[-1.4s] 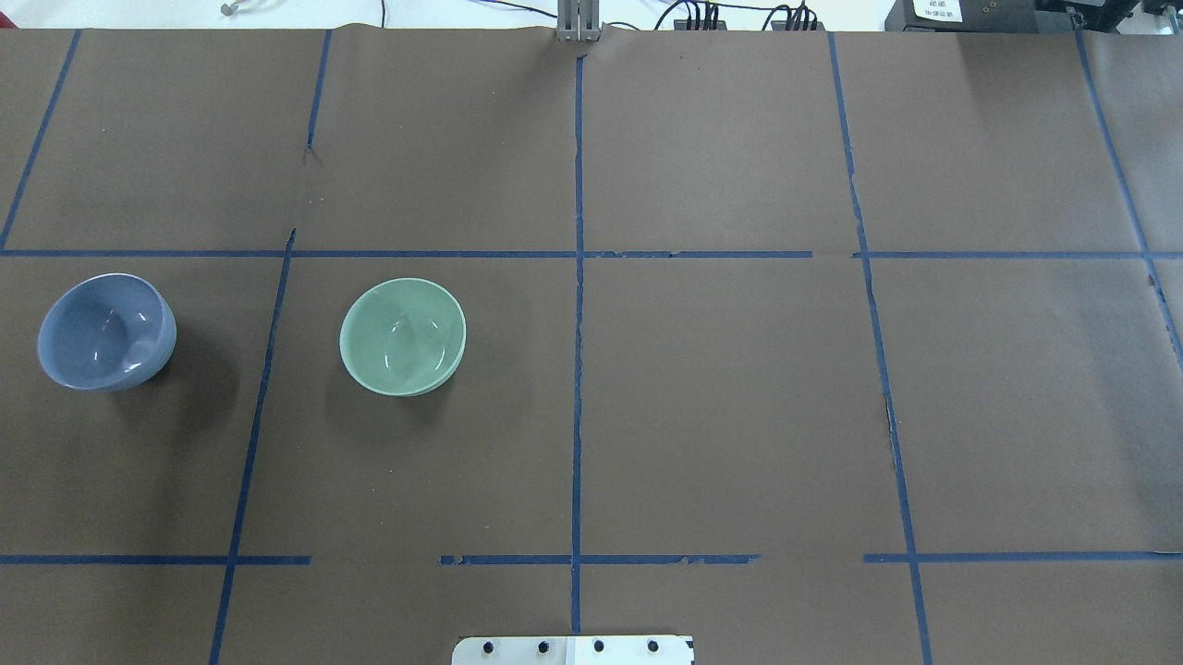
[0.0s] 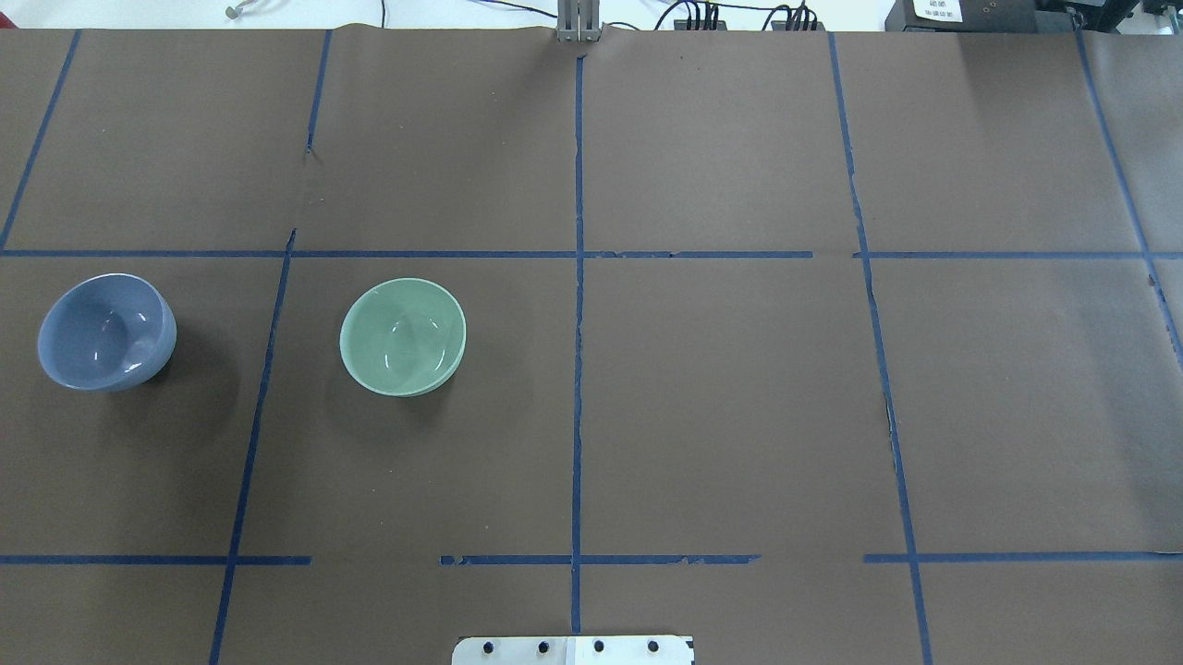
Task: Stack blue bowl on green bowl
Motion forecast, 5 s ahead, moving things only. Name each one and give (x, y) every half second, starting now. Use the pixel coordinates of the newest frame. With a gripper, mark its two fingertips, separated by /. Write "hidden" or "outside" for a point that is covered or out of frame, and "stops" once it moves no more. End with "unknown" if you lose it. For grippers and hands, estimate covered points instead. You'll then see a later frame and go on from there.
blue bowl: (107, 332) (107, 332) (107, 332) (117, 332) (117, 355) (96, 332) (196, 318) (307, 304) (380, 299) (391, 309) (397, 328)
robot's left gripper: outside (4, 333)/(71, 331) (58, 354)/(91, 354) (69, 352)/(82, 352) (73, 358)/(76, 358) (49, 343)/(52, 343) (86, 311)/(90, 310) (278, 318)/(282, 317) (332, 321)/(336, 320) (337, 324)/(341, 323) (323, 335)/(350, 328)

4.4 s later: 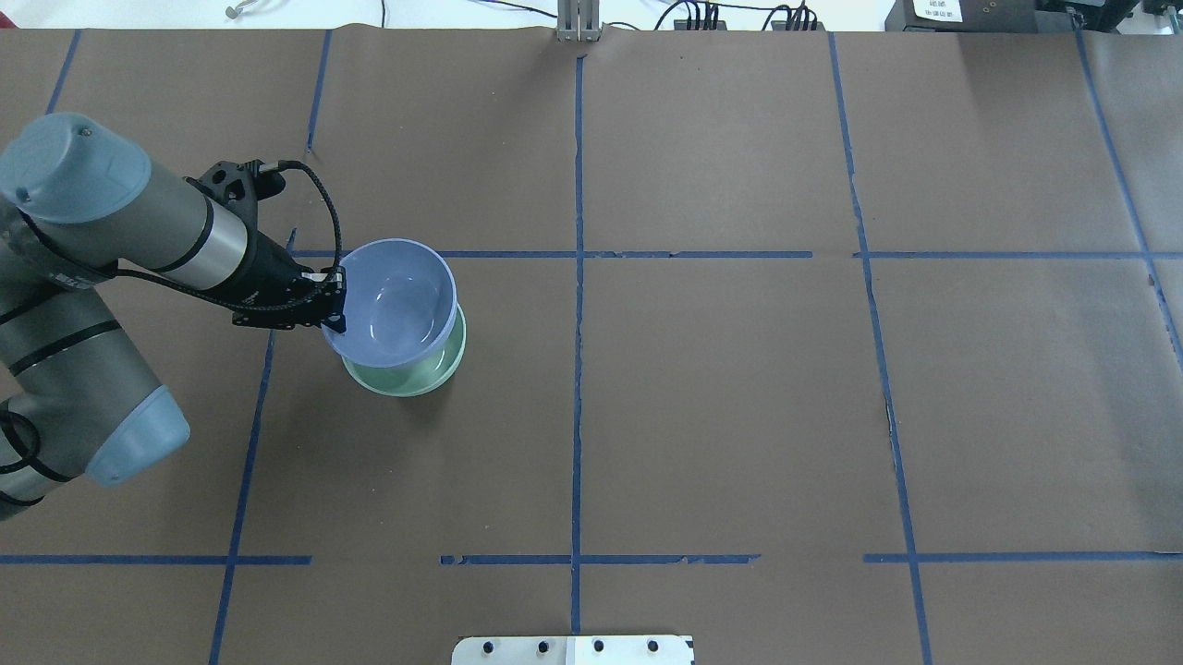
blue bowl: (390, 305) (395, 323) stops
robot's left gripper: (338, 324)/(341, 323) (334, 330)/(339, 328) (301, 336)/(363, 321) (243, 260)/(311, 257) (54, 174)/(127, 195) outside outside outside outside outside outside

